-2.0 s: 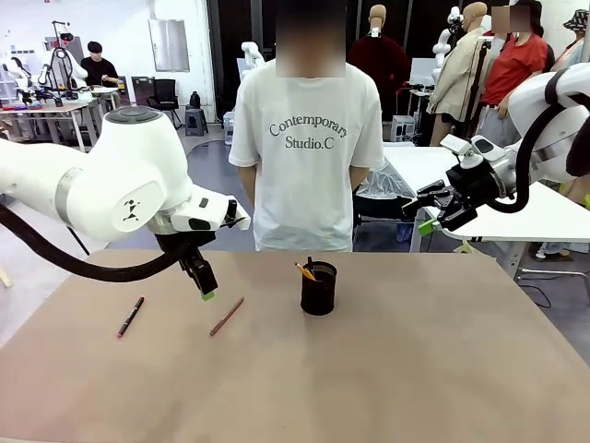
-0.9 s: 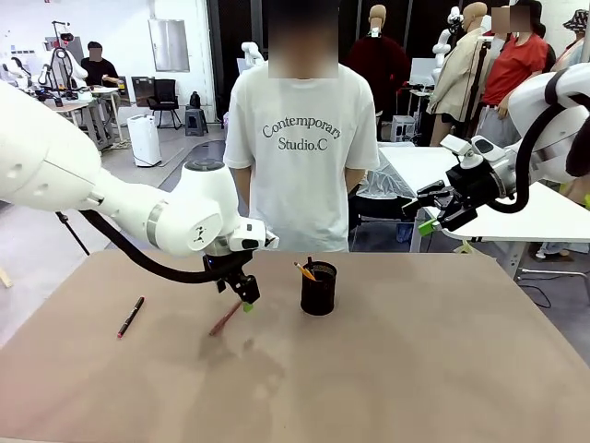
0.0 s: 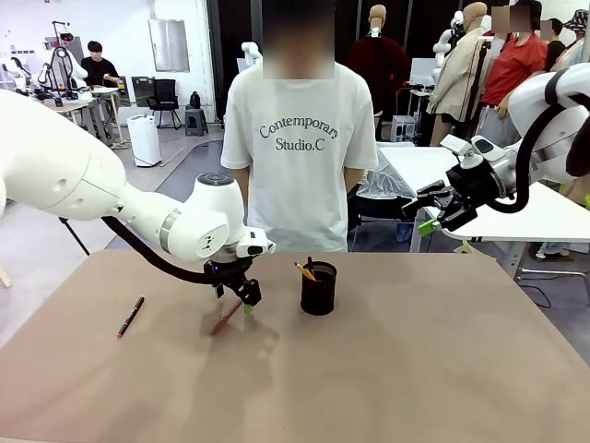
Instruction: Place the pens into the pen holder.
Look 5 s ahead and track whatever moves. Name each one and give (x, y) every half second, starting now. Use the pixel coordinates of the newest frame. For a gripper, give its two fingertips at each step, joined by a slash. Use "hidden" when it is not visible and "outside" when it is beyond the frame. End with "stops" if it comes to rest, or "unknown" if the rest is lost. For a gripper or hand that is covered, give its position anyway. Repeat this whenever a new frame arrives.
dusty pink pen: (227, 317) (227, 317) (226, 317) (227, 308) (247, 263) (267, 218) (271, 212) (271, 214) (295, 221) (320, 231) (324, 243)
robot's left gripper: (249, 312)/(223, 296) (246, 311)/(224, 300) (239, 308)/(230, 304) (238, 307)/(235, 306) (258, 267)/(255, 267) (277, 202)/(275, 202) (276, 195)/(276, 193) (275, 197)/(275, 196) (297, 203)/(298, 201) (327, 218)/(327, 216) (329, 221)/(330, 217)

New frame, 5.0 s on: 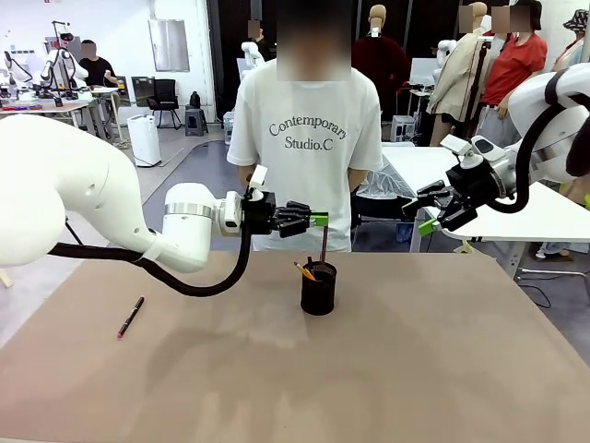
dusty pink pen: (324, 243) (322, 289) stops
robot's left gripper: (329, 221)/(330, 217) (325, 226)/(327, 212) (320, 227)/(323, 208) (316, 227)/(318, 208) (276, 221)/(276, 207) (224, 246)/(214, 230) (186, 277)/(169, 262) (167, 289)/(146, 278) (164, 290)/(144, 277) (156, 286)/(125, 277) (158, 294)/(124, 289)

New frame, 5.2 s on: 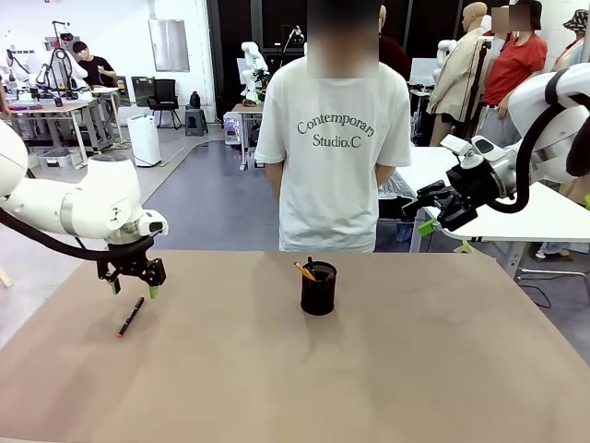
black pen with pink ends: (131, 317) (131, 317) (131, 317) (131, 317) (130, 317) (147, 302) (173, 275) (203, 242) (218, 225) (218, 226) (236, 232)
robot's left gripper: (153, 296)/(119, 291) (151, 301)/(116, 297) (153, 305)/(119, 300) (149, 308)/(128, 304) (140, 310)/(135, 309) (152, 302)/(148, 302) (185, 265)/(183, 265) (215, 232)/(214, 231) (226, 215)/(226, 214) (225, 217)/(225, 215) (240, 223)/(242, 222)

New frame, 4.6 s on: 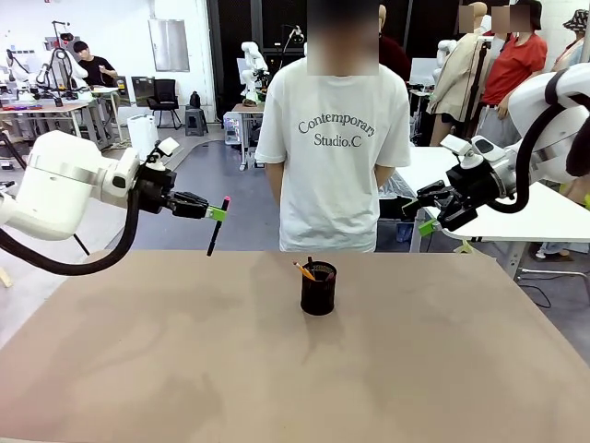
black pen with pink ends: (218, 226) (241, 234) (280, 236) (305, 224) (317, 224) (321, 243) (323, 286) stops
robot's left gripper: (225, 217)/(226, 215) (247, 225)/(249, 223) (284, 230)/(287, 228) (313, 214)/(314, 211) (322, 215)/(323, 213) (326, 225)/(327, 223) (323, 233)/(327, 224) (315, 239)/(324, 222) (314, 241)/(324, 223) (313, 242)/(323, 225) (269, 242)/(283, 227)

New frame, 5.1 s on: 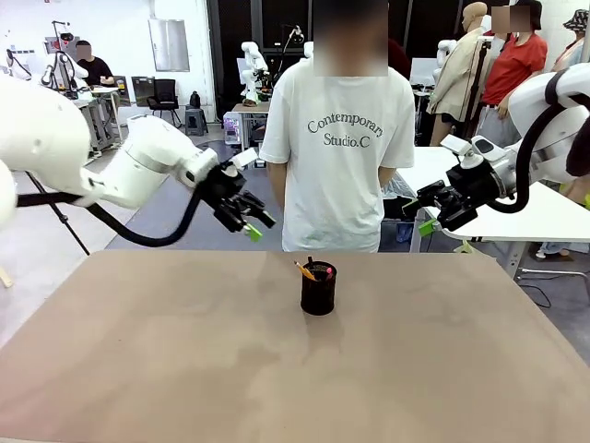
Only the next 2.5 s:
robot's left gripper: (259, 239)/(273, 225) (220, 222)/(227, 205) (208, 223)/(211, 202) stops

